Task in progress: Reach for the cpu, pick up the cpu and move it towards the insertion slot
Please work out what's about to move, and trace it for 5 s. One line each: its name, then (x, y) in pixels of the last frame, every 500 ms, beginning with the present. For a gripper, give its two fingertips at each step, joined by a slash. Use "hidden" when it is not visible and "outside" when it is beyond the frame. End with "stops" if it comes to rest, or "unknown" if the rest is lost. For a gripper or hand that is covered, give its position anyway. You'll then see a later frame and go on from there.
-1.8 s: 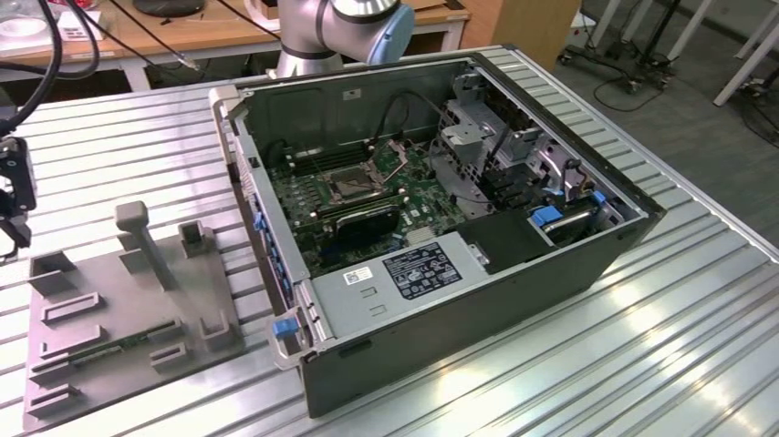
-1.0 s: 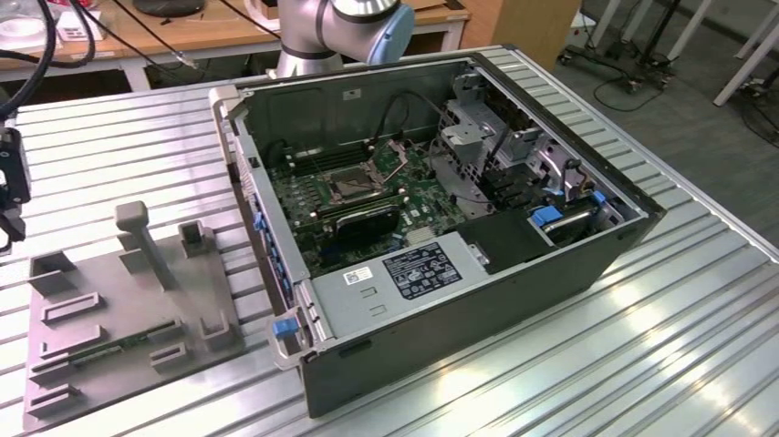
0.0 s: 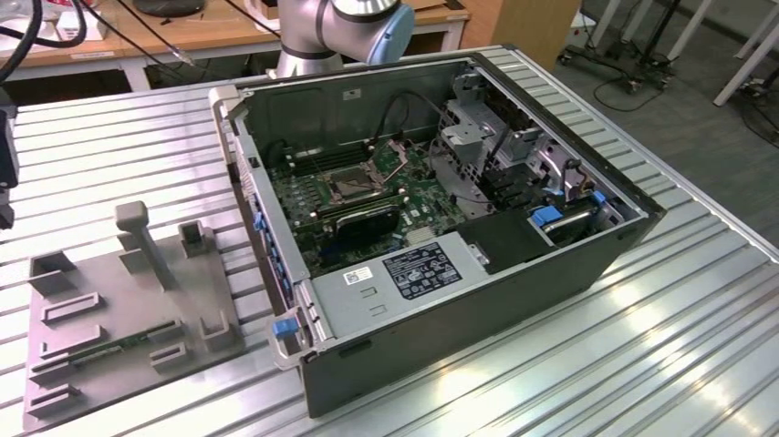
gripper: (8, 222)/outside (5, 218)/outside (2, 215)/outside outside outside outside outside outside stops

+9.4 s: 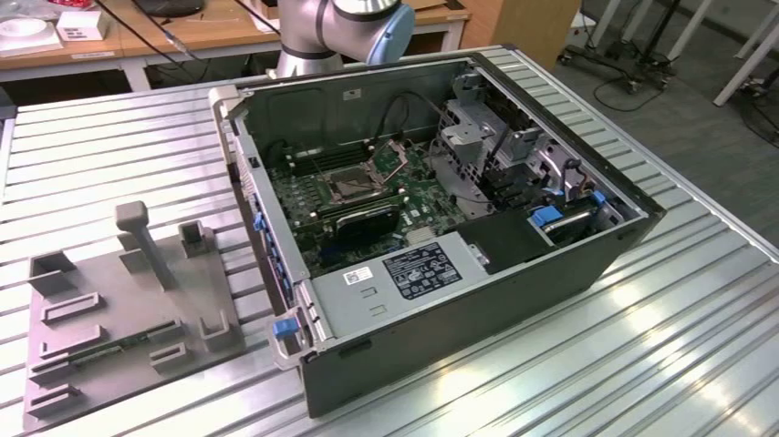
square silver CPU: hidden hidden hidden hidden (0, 189) (1, 188) (3, 186) (6, 186) (10, 185) (16, 184) (22, 183)
gripper: outside outside (4, 183)/outside (12, 182)/outside (30, 179)/outside (36, 178)/outside (40, 177)/outside (48, 176)/outside (53, 175)/outside (60, 176)/outside (63, 176)/outside

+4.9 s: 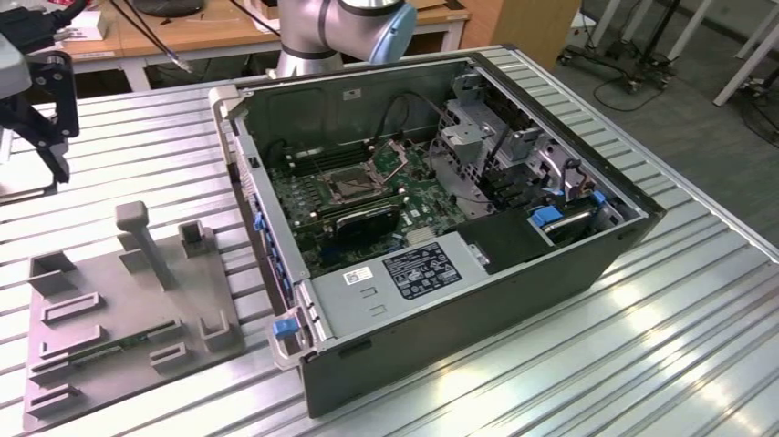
square silver CPU: (21, 183) (27, 183) (33, 182) (41, 182) (46, 181) (50, 181) (55, 180) (60, 179) (67, 178) (80, 177) (90, 175)
gripper: (63, 176)/outside (67, 177)/(3, 190) (74, 176)/(11, 189) (83, 175)/(21, 188) (86, 175)/(24, 188) (90, 175)/(28, 187) (94, 174)/(34, 187) (100, 173)/(39, 186) (105, 173)/(45, 185) (118, 171)/(60, 184) (126, 170)/(68, 182)

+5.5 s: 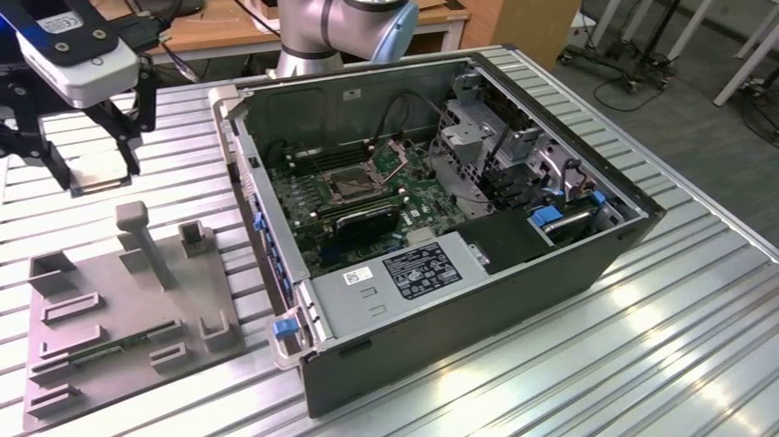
square silver CPU: (99, 174) (105, 172) (111, 171) (118, 169) (124, 168) (130, 167) (135, 166) (141, 165) (146, 164) (150, 163) (155, 162)
gripper: (134, 168)/(77, 181) (140, 167)/(84, 179) (146, 167)/(90, 178) (151, 166)/(96, 177) (157, 165)/(102, 176) (162, 164)/(109, 175) (168, 163)/(114, 174) (172, 162)/(119, 174) (176, 162)/(124, 173) (181, 161)/(129, 172) (184, 160)/(133, 172)

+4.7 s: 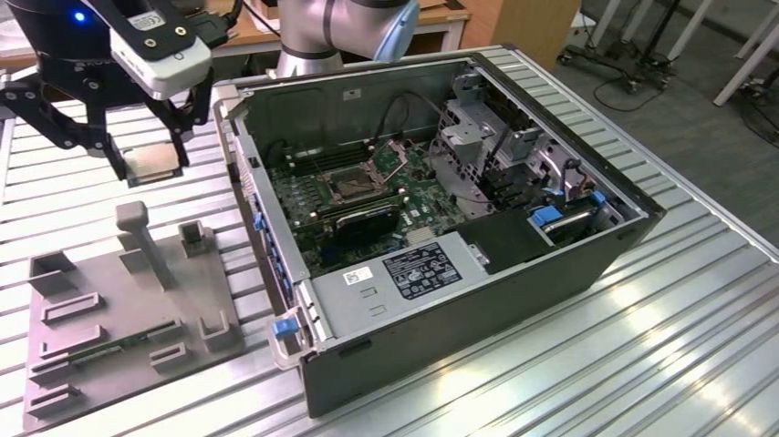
square silver CPU: (152, 163) (156, 162) (160, 162) (164, 161) (168, 161) (173, 159) (177, 159) (181, 159) (185, 158) (190, 157) (194, 157)
gripper: (182, 161)/(130, 172) (186, 160)/(134, 171) (190, 160)/(139, 171) (194, 159)/(143, 170) (198, 158)/(147, 169) (202, 158)/(152, 168) (206, 157)/(156, 168) (209, 156)/(160, 167) (213, 156)/(164, 166) (217, 155)/(169, 166) (222, 154)/(175, 165)

